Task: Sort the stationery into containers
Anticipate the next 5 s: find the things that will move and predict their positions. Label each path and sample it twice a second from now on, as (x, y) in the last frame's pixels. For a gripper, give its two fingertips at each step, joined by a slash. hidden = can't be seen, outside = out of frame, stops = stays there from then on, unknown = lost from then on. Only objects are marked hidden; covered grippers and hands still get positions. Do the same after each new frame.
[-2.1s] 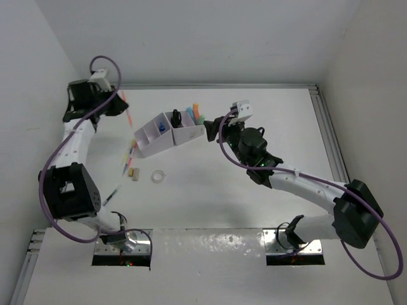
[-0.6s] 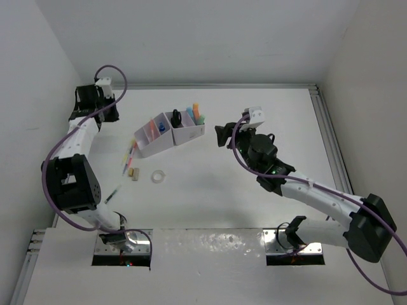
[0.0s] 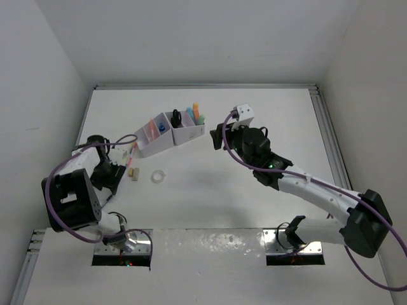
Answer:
dark green pen: (113, 194) (113, 194) hidden (127, 117) (139, 121) (153, 126) stops
yellow pen: (128, 151) (128, 151) (128, 151) (128, 151) (128, 151) (128, 151) (128, 151) (128, 151) (128, 151) (118, 146) (108, 142)
robot's left gripper: (102, 189)/(113, 193) (106, 197)/(111, 199) (101, 202)/(101, 202) (109, 126)/(110, 126) (147, 111)/(147, 111) (147, 120)/(155, 121) (132, 104)/(132, 104) (126, 146)/(127, 146) (125, 150)/(126, 150) (111, 146)/(113, 146) (107, 138)/(109, 139)
robot's right gripper: (212, 130)/(227, 126) (211, 131)/(226, 126) (213, 130)/(228, 126) (217, 133)/(231, 130) (224, 135)/(239, 133) (226, 136)/(241, 134) (227, 138)/(242, 136) (231, 147)/(245, 145) (234, 148)/(249, 147) (235, 147)/(250, 147) (239, 148)/(254, 148)

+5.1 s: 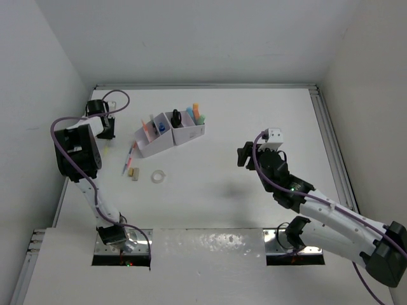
yellow pen: (107, 141) (123, 133) (139, 125) (152, 116) (152, 122) (153, 128) stops
robot's left gripper: (108, 138)/(108, 138) (115, 118)/(115, 118) (150, 118)/(150, 118) (152, 108)/(152, 108) (153, 117)/(154, 117) (150, 115)/(159, 118) (110, 110)/(120, 110) (120, 156)/(124, 157) (120, 159)/(124, 159) (122, 155)/(125, 156) (123, 157)/(127, 158)
robot's right gripper: (240, 148)/(255, 149) (240, 150)/(254, 150) (240, 148)/(254, 148) (240, 150)/(254, 151) (240, 151)/(253, 152) (237, 151)/(251, 151) (232, 153)/(247, 152) (227, 152)/(242, 150) (230, 156)/(245, 155) (230, 159)/(244, 158) (230, 161)/(244, 160)

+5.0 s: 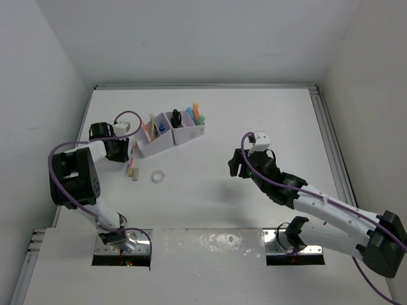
blue pen: (128, 161) (128, 161) (123, 160) (119, 159) (133, 108) (150, 104) (156, 114) (156, 122) (154, 126) stops
robot's left gripper: (123, 157)/(127, 158) (124, 152)/(128, 153) (121, 155)/(126, 157) (119, 149)/(119, 149) (125, 101)/(126, 101) (155, 99)/(155, 99) (157, 107)/(158, 107) (154, 110)/(154, 110) (147, 114)/(157, 117) (106, 107)/(119, 109) (123, 150)/(133, 153)

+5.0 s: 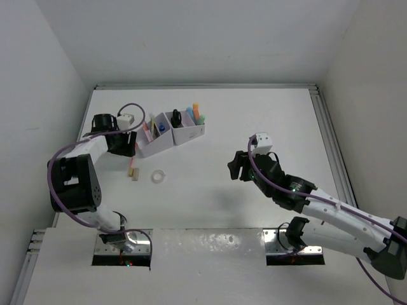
pink pen: (134, 155) (128, 153) (116, 145) (125, 126) (144, 113) (151, 119) (152, 123) (150, 128) stops
robot's left gripper: (123, 150)/(133, 153) (123, 154)/(130, 155) (114, 152)/(114, 152) (114, 110)/(115, 110) (151, 117)/(151, 117) (153, 122)/(153, 122) (152, 123)/(155, 124) (143, 112)/(150, 113) (119, 157)/(128, 159) (123, 169)/(130, 171) (130, 171)/(130, 171)
robot's right gripper: (229, 163)/(243, 161) (230, 162)/(245, 160) (232, 161)/(246, 160) (231, 158)/(245, 156) (234, 155)/(248, 155) (238, 157)/(251, 158) (239, 158)/(252, 159) (240, 160)/(254, 161) (227, 169)/(240, 167) (227, 170)/(240, 168) (230, 170)/(244, 169)

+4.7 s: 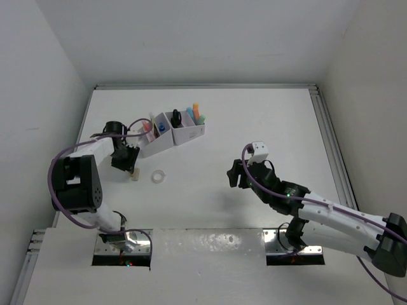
small yellow eraser: (132, 172) (131, 172) (131, 172) (131, 172) (130, 172) (128, 172) (136, 147) (141, 131) (141, 143) (141, 145) hidden
robot's left gripper: (126, 169)/(131, 171) (127, 167)/(127, 167) (123, 148)/(130, 149) (122, 168)/(131, 170) (128, 169)/(133, 170) (126, 169)/(129, 170) (126, 137)/(129, 137) (141, 129)/(144, 128) (138, 133)/(145, 131) (128, 143)/(136, 145) (130, 173)/(139, 178)
robot's right gripper: (229, 171)/(242, 169) (230, 170)/(244, 169) (231, 170)/(245, 169) (232, 171)/(245, 170) (233, 171)/(247, 170) (235, 171)/(249, 170) (236, 171)/(250, 170) (239, 171)/(253, 170) stops

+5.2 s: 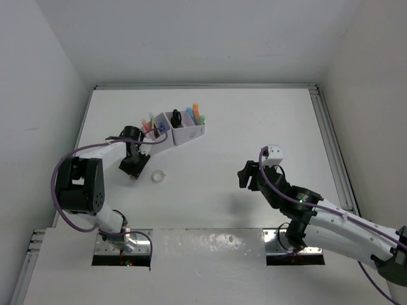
beige eraser: (132, 173) (132, 170) (138, 136) (142, 140) stops
robot's left gripper: (131, 174)/(136, 176) (131, 170)/(132, 170) (138, 134)/(139, 134) (137, 134)/(143, 132) (105, 127)/(117, 123) (73, 164)/(87, 159) (73, 167)/(86, 162) (77, 158)/(89, 153) (83, 151)/(94, 147) stops
robot's right gripper: (239, 172)/(253, 171) (239, 172)/(253, 171) (239, 172)/(253, 171) (237, 174)/(251, 174) (187, 159)/(198, 155) (157, 165)/(166, 161) (163, 173)/(163, 173) (172, 126)/(172, 126) (196, 96)/(196, 96) (192, 105)/(192, 105) (197, 112)/(197, 112)

